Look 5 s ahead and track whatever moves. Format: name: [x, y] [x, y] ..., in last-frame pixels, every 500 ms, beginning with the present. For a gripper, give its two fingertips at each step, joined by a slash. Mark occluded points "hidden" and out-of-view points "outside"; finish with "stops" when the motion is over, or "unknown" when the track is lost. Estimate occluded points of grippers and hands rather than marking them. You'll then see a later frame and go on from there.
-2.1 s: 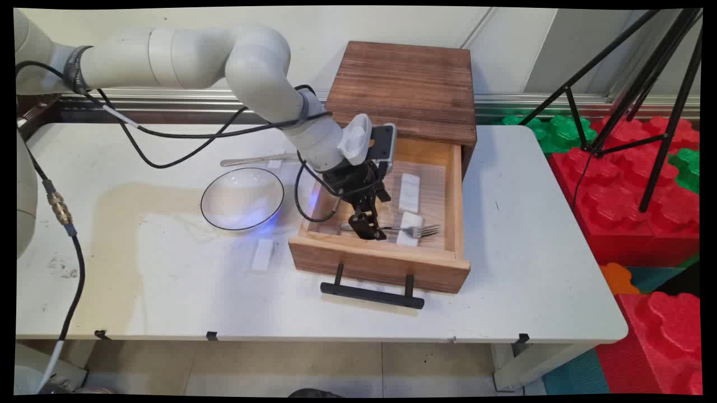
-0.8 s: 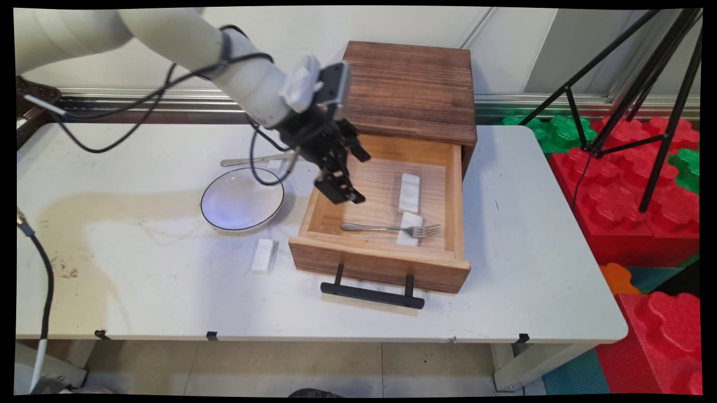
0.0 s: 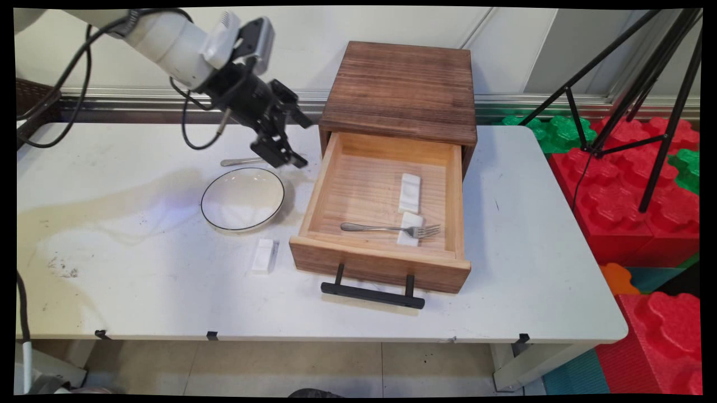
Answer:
black robot gripper: [304, 165]/[310, 125] [282, 151]/[284, 114] [267, 147]/[266, 114] [255, 151]/[254, 119] [249, 156]/[250, 125] [246, 160]/[249, 131] [248, 163]/[253, 134] [254, 163]/[258, 135] [256, 164]/[260, 138] [256, 160]/[259, 143] [256, 157]/[259, 149]

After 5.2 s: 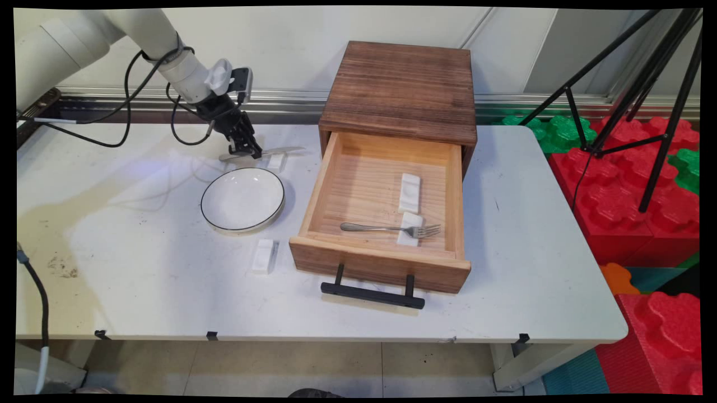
silver table knife: [261, 153] [256, 145] [258, 133] [278, 122] [307, 115] [342, 115] [376, 124] [398, 140] [397, 156] [397, 173] [397, 182]
black robot gripper: [257, 156]/[259, 151] [251, 148]/[254, 143] [253, 138]/[255, 132] [271, 128]/[274, 122] [297, 122]/[301, 115] [331, 123]/[335, 116] [366, 132]/[369, 125] [387, 147]/[390, 141] [388, 163]/[391, 156] [389, 178]/[392, 172] [390, 187]/[392, 181]

